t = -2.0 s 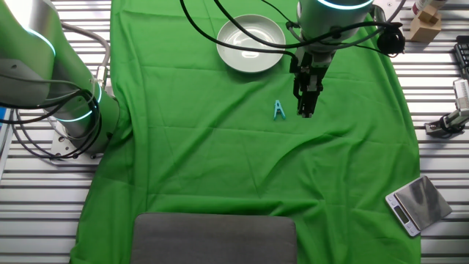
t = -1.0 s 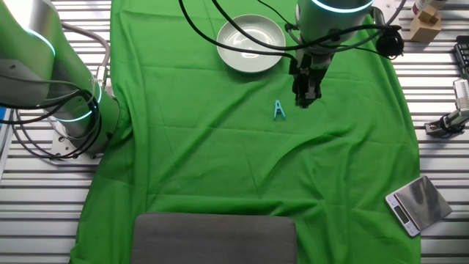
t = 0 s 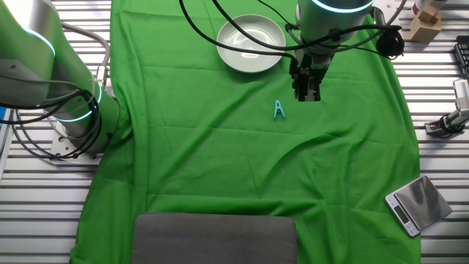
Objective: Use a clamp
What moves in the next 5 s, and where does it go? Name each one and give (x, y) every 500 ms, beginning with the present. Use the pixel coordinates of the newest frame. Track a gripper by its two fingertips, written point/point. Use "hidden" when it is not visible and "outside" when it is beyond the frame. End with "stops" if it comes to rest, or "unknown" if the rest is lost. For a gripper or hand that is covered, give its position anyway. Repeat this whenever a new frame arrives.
gripper: (299, 96)/(299, 96) (299, 96)/(299, 96) (299, 96)/(299, 96) (299, 96)/(299, 96) (299, 96)/(299, 96) (299, 96)/(299, 96) (299, 96)/(299, 96) (299, 96)/(299, 96) (299, 102)/(299, 102) (304, 110)/(304, 110) (306, 115)/(306, 115)

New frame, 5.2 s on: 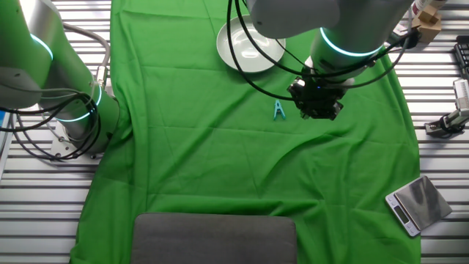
gripper: (305, 116)/(305, 116) (304, 116)/(304, 116) (304, 114)/(304, 114) (303, 115)/(303, 115) (303, 114)/(303, 114) (301, 114)/(301, 114) (294, 113)/(302, 116) (290, 113)/(304, 119) stops

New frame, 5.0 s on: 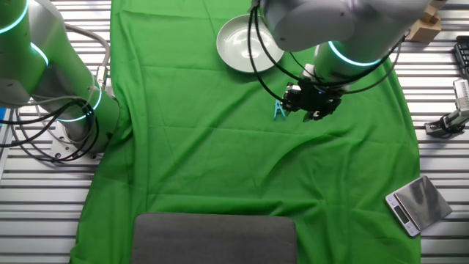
gripper: (289, 114)/(303, 119) (286, 113)/(307, 119) (280, 110)/(301, 117) (271, 111)/(292, 117) (269, 111)/(290, 116) (269, 113)/(290, 119) (269, 114)/(289, 119) (272, 115)/(286, 119) stops

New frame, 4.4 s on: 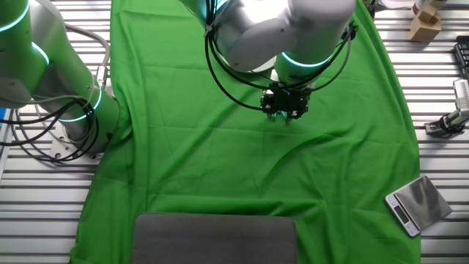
blue clothespin clamp: (279, 110) (279, 110) (279, 110) (280, 108) (281, 106) (282, 103) (276, 94) (269, 89) (263, 86) stops
gripper: (272, 116)/(286, 119) (271, 116)/(285, 118) (274, 116)/(283, 117) (277, 115)/(281, 116) (277, 110)/(281, 112) (276, 104)/(280, 106) (268, 96)/(272, 99) (259, 89)/(262, 93) (255, 87)/(257, 91) stops

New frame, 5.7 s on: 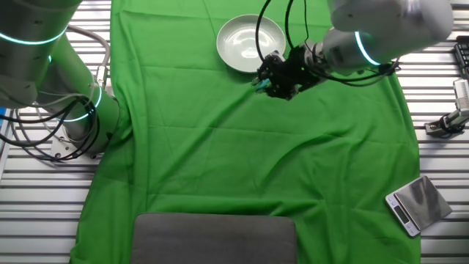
blue clothespin clamp: (262, 84) (256, 82) (249, 80) (243, 78) (242, 75) stops
gripper: (254, 85)/(256, 90) (242, 80)/(244, 85) (237, 80)/(239, 85) (235, 77)/(237, 81) (232, 74)/(234, 78) stops

